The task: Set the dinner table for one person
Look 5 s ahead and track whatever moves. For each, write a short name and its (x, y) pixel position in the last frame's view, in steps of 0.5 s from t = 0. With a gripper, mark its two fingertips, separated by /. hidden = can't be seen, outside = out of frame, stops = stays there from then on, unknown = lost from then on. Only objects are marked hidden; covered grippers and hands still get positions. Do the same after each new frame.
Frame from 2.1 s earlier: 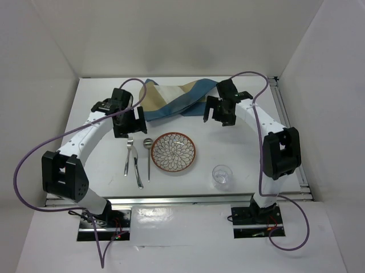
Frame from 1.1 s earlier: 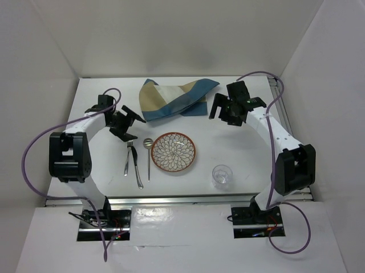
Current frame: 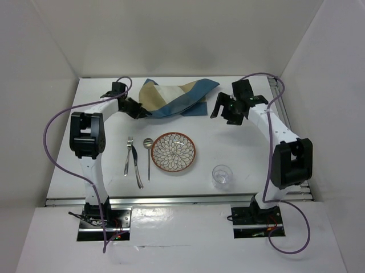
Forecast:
blue and tan striped placemat: (175, 99) (177, 97) (176, 96) (174, 94) (176, 97) (176, 91) (172, 77) (172, 93) (176, 114) stops
robot's left gripper: (151, 115)/(151, 115) (150, 105)/(150, 105) (148, 100)/(148, 100) (141, 89)/(141, 89) (119, 75)/(119, 75) (119, 71)/(119, 71) (121, 56)/(121, 56) (127, 123)/(133, 114) (127, 109)/(127, 109) (139, 118)/(139, 118) (140, 111)/(140, 111)
robot's right gripper: (212, 116)/(227, 122) (211, 96)/(220, 106) (203, 90)/(210, 98) (208, 91)/(208, 91) (232, 50)/(232, 50) (225, 59)/(225, 59) (219, 47)/(219, 47) (213, 118)/(221, 127) (222, 110)/(224, 111) (196, 133)/(207, 136) (198, 134)/(204, 135)

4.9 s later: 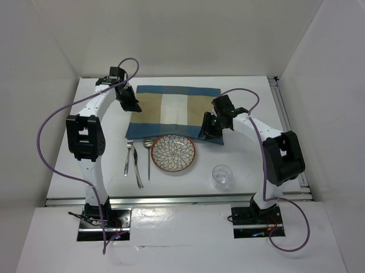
flower-patterned plate: (173, 152) (173, 152) (173, 152) (177, 156) (178, 159) (178, 160) (178, 160) (178, 160) (178, 160) (178, 160) (175, 158)
robot's left gripper: (140, 111)/(140, 111) (145, 133)/(145, 133) (161, 148)/(161, 148) (166, 167)/(166, 167) (165, 169)/(165, 169) (147, 113)/(147, 113) (143, 125)/(143, 125) (142, 127)/(142, 127) (140, 130)/(141, 130) (128, 137)/(136, 133) (127, 141)/(135, 138)
robot's right gripper: (199, 136)/(205, 138) (186, 143)/(199, 143) (190, 153)/(202, 153) (193, 161)/(204, 160) (195, 161)/(209, 160) (201, 123)/(210, 125) (201, 130)/(209, 131) (201, 131)/(210, 133) (200, 134)/(214, 137) (190, 155)/(205, 154) (195, 160)/(195, 160)

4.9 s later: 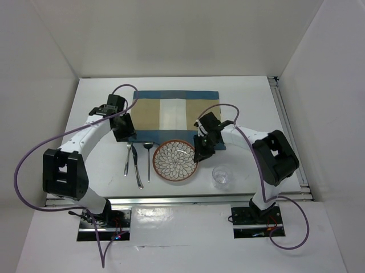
flower-patterned plate: (175, 161) (174, 144) (176, 113) (175, 116) stops
metal spoon: (148, 158) (148, 158) (148, 158) (148, 158) (148, 158) (148, 158) (152, 153) (152, 154) (152, 156) (151, 157) (156, 169)
robot's left gripper: (127, 140)/(135, 137) (123, 132)/(132, 128) (121, 131)/(129, 127) (123, 152)/(129, 149) (128, 156)/(132, 154) (144, 163)/(147, 162) (148, 157)/(153, 155) (143, 157)/(154, 154) (145, 159)/(155, 156) (151, 159)/(151, 159) (158, 166)/(158, 166)
robot's right gripper: (195, 161)/(197, 161) (192, 143)/(193, 143) (194, 112)/(195, 112) (192, 117)/(193, 118) (187, 115)/(198, 121) (196, 110)/(210, 115) (210, 119)/(226, 125) (211, 119)/(226, 125) (210, 123)/(226, 129) (211, 124)/(227, 130) (214, 123)/(230, 129)

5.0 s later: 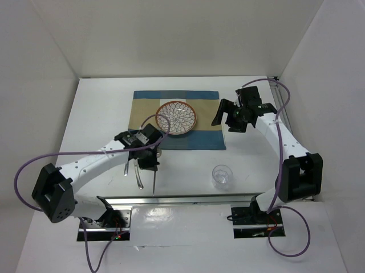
metal spoon: (156, 169) (199, 127) (202, 125) stops
clear drinking glass: (222, 177) (222, 177) (222, 177) (222, 177) (222, 177) (222, 176) (219, 167) (216, 136) (213, 88) (212, 90) (209, 91)
robot's left gripper: (155, 168)/(155, 168) (199, 129)/(199, 129) (203, 124)/(203, 124) (201, 127)/(205, 126) (203, 121)/(209, 120) (184, 100)/(190, 98) (182, 107)/(188, 107) (162, 107)/(171, 105) (136, 122)/(145, 120) (135, 131)/(144, 129) (128, 153)/(143, 149)
robot's right gripper: (213, 124)/(229, 129) (229, 122)/(246, 129) (230, 135)/(246, 143) (225, 149)/(240, 159) (225, 163)/(237, 172) (225, 169)/(233, 174) (225, 177)/(227, 178) (222, 128)/(223, 128) (221, 92)/(222, 92) (219, 94)/(220, 94) (208, 92)/(222, 97)

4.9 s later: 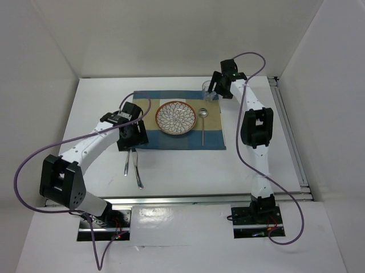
metal fork: (128, 155) (128, 155) (127, 156) (121, 158) (137, 128) (142, 124) (145, 121) stops
robot's left gripper: (129, 150)/(145, 145) (118, 158)/(129, 152) (122, 161)/(130, 157) (116, 166)/(117, 166) (135, 128)/(136, 127) (143, 121)/(145, 121) (135, 122)/(150, 121) (85, 113)/(102, 102) (82, 121)/(99, 110) (85, 125)/(101, 114) (87, 126)/(103, 115)
robot's right gripper: (209, 93)/(223, 97) (208, 79)/(225, 84) (211, 86)/(229, 91) (214, 90)/(231, 95) (214, 102)/(232, 106) (207, 125)/(225, 128) (185, 147)/(204, 145) (141, 161)/(156, 155) (130, 172)/(141, 165) (132, 177)/(140, 170) (135, 172)/(135, 172)

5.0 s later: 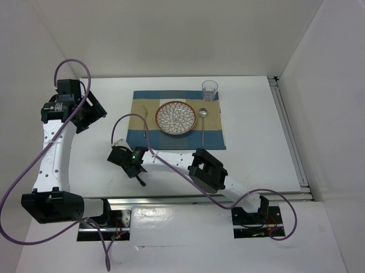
metal knife: (132, 168) (136, 168) (136, 168) (136, 168) (135, 168) (139, 170) (151, 167) (164, 157) (198, 133) (214, 124) (216, 125)
robot's right gripper: (135, 172)/(135, 172) (153, 167)/(153, 167) (140, 162)/(144, 159) (136, 173)/(141, 167) (135, 174)/(139, 170) (137, 173)/(139, 171) (153, 168)/(154, 167) (164, 161)/(166, 159) (202, 129)/(205, 128) (213, 127)/(216, 127) (211, 115)/(228, 117)

